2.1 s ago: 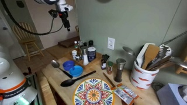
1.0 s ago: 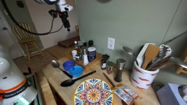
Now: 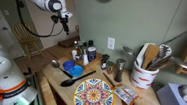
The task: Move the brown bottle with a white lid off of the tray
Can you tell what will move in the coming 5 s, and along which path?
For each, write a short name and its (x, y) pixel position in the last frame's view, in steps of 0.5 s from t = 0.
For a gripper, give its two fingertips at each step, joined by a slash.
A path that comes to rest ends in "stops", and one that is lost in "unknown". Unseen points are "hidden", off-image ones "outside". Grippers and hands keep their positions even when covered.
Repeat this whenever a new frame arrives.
brown bottle with white lid: (77, 48) (77, 48) (77, 48) (77, 48) (77, 48) (76, 46) (76, 44) (76, 41) (78, 38) (81, 34) (85, 31)
gripper: (68, 35)/(66, 31) (70, 37)/(68, 34) (72, 39)/(70, 37) (74, 41)/(72, 38) (76, 42)/(74, 39) (77, 43)/(75, 42) (77, 43)/(76, 42) (76, 40)/(76, 39) (76, 30)/(76, 30) (83, 24)/(84, 23) (83, 25)/(83, 24)

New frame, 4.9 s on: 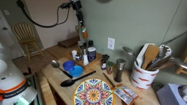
brown bottle with white lid: (84, 31) (93, 34) (104, 40) (108, 48) (112, 55) (111, 60) (111, 62) stops
gripper: (83, 25)/(83, 24) (93, 27)/(94, 26) (104, 34)/(105, 32) (110, 42)/(111, 41) (112, 50)/(112, 48) (111, 55)/(112, 54) (111, 57)/(112, 55) (111, 58)/(112, 56) (112, 58)/(114, 55) (113, 57)/(114, 51) (112, 50)/(110, 45)

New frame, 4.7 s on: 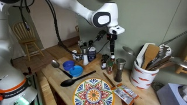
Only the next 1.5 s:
gripper: (113, 55)/(113, 50) (106, 43)/(105, 39) (94, 32)/(90, 29) (86, 28)/(80, 25)

